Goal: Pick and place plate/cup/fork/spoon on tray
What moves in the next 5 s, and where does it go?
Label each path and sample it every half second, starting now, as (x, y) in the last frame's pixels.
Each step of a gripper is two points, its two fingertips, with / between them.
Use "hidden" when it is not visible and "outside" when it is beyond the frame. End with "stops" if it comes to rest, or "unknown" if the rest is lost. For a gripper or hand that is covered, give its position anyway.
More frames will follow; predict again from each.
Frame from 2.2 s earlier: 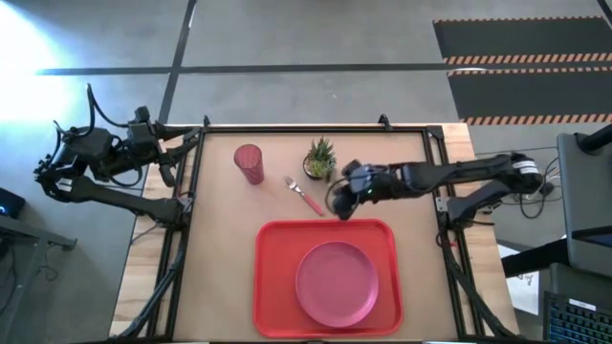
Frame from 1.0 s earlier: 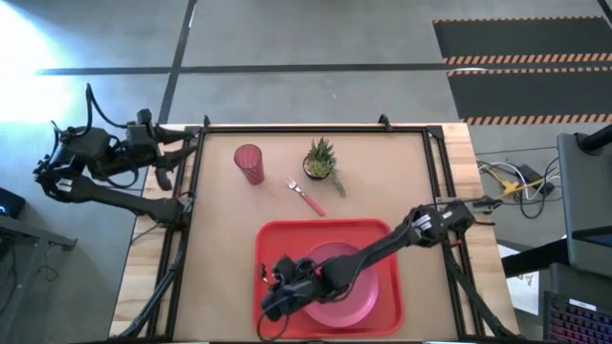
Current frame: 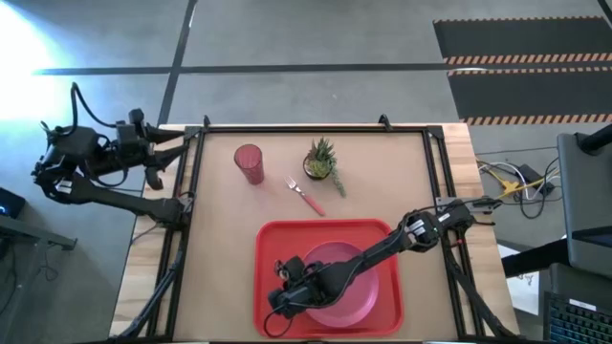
robot's left gripper: (188, 134)/(191, 146) (189, 136)/(192, 147) (191, 139)/(194, 151) (224, 170)/(225, 181) (242, 168)/(243, 178) (256, 166)/(259, 176) (250, 159)/(253, 167) (250, 161)/(253, 169) (253, 166)/(256, 174) (256, 168)/(258, 176) (255, 169)/(255, 169)
robot's right gripper: (285, 285)/(285, 285) (282, 285)/(285, 283) (282, 275)/(286, 271) (293, 214)/(297, 210) (343, 180)/(346, 174) (391, 165)/(392, 158) (402, 158)/(403, 152) stops

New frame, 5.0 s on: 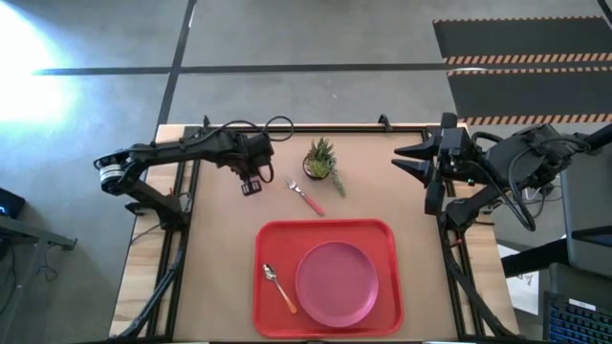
spoon with orange handle: (279, 288) (279, 288) (279, 288) (279, 288) (279, 288) (279, 288) (279, 288) (279, 288) (279, 288) (273, 289) (266, 290)
translucent pink cup: (251, 163) (268, 153) (305, 181) (341, 202) (358, 219) (348, 210) (331, 200) (327, 202) stops
red tray: (328, 278) (328, 278) (328, 278) (328, 278) (328, 278) (328, 278) (328, 278) (328, 278) (328, 278) (321, 278) (314, 277)
pink plate: (337, 284) (337, 284) (337, 284) (337, 284) (337, 284) (337, 284) (337, 284) (337, 284) (337, 284) (330, 283) (324, 282)
robot's left gripper: (255, 169)/(255, 169) (267, 158)/(267, 158) (302, 181)/(302, 181) (337, 210)/(337, 210) (353, 229)/(353, 229) (340, 222)/(340, 222) (325, 209)/(325, 209) (321, 211)/(321, 211) stops
robot's right gripper: (401, 158)/(402, 151) (404, 155)/(405, 148) (411, 148)/(412, 142) (410, 150)/(412, 144) (410, 152)/(412, 146) (424, 150)/(424, 149) (402, 215)/(402, 215) (382, 252)/(382, 252) (398, 253)/(398, 253) (397, 260)/(397, 260) (387, 261)/(387, 261)

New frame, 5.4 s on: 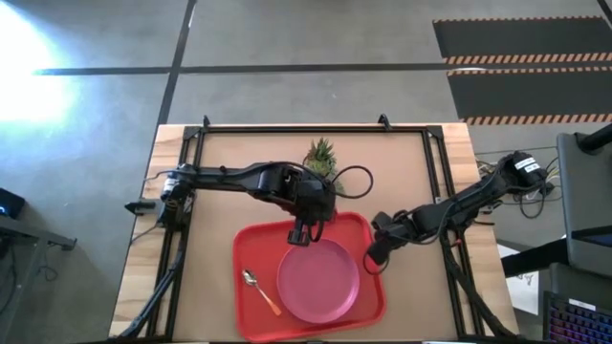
translucent pink cup: (323, 206) (339, 217) (341, 214) (338, 216) (337, 223) (337, 224) (338, 224) (344, 223) (351, 223) (356, 223) (356, 223)
robot's left gripper: (318, 217)/(318, 217) (327, 234)/(327, 234) (334, 220)/(334, 220) (335, 225)/(335, 225) (335, 229)/(335, 229) (333, 231)/(333, 231) (334, 228)/(334, 228) (339, 228)/(336, 234) (353, 218)/(349, 226) (304, 165)/(304, 174) (244, 128)/(246, 132)
robot's right gripper: (373, 249)/(373, 249) (394, 223)/(394, 223) (392, 204)/(392, 204) (392, 203)/(392, 203) (392, 203)/(392, 203) (392, 203)/(392, 203) (392, 203)/(392, 203) (395, 201)/(395, 201) (397, 200)/(397, 200) (400, 218)/(400, 218) (380, 239)/(380, 239)

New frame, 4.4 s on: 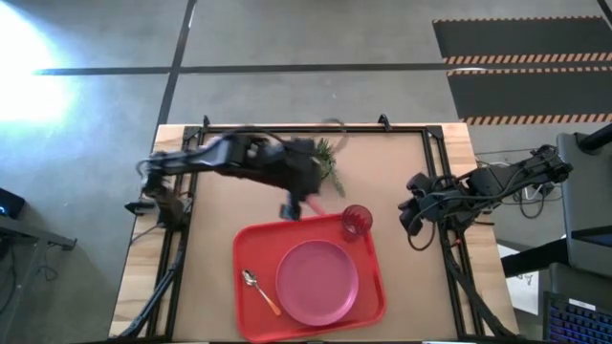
robot's left gripper: (321, 182)/(319, 191) (249, 129)/(251, 134) (261, 154)/(262, 160) (295, 181)/(293, 191) (308, 191)/(306, 200) stops
robot's right gripper: (398, 209)/(398, 209) (388, 237)/(388, 237) (382, 198)/(382, 198) (395, 183)/(395, 183) (390, 189)/(390, 189) (390, 189)/(390, 188) (389, 189)/(389, 189) (387, 192)/(387, 192) stops

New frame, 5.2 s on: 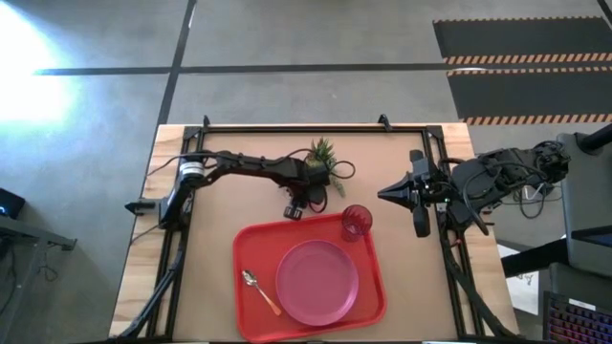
fork with pink handle: (303, 198) (292, 193) (279, 219) (267, 246) (257, 268) (256, 272) (254, 277) (255, 278) (258, 273) stops
robot's left gripper: (309, 196)/(308, 200) (298, 193)/(297, 195) (280, 205)/(280, 207) (259, 252)/(258, 253) (256, 268)/(255, 270) (246, 275)/(245, 276) (255, 278)/(254, 279) (256, 277)/(255, 278) (265, 274)/(255, 281) (275, 228)/(273, 237) (239, 168)/(239, 169)
robot's right gripper: (385, 193)/(385, 193) (385, 193)/(385, 193) (385, 193)/(385, 193) (384, 193)/(384, 193) (382, 194)/(382, 194) (382, 194)/(382, 194) (382, 192)/(382, 192) (381, 191)/(381, 191) (381, 191)/(381, 191) (381, 193)/(381, 193) (388, 218)/(388, 218)

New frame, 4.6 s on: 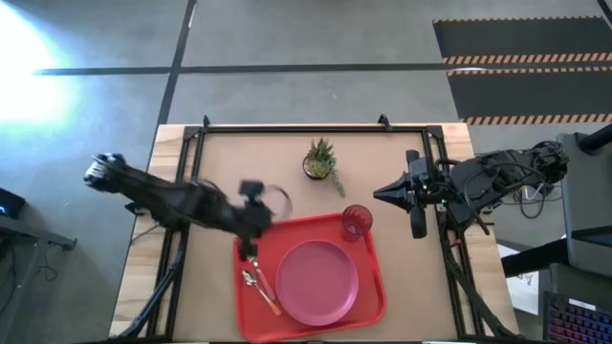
robot's left gripper: (275, 218)/(274, 227) (233, 164)/(234, 164) (212, 149)/(212, 150) (209, 149)/(210, 149) (205, 148)/(205, 148) stops
robot's right gripper: (382, 193)/(382, 193) (388, 219)/(388, 219) (407, 179)/(407, 179) (430, 182)/(430, 182) (452, 163)/(452, 163) (438, 188)/(438, 188) (406, 225)/(406, 225) (396, 244)/(396, 244) (386, 259)/(386, 259) (370, 276)/(370, 276) (366, 280)/(366, 280)

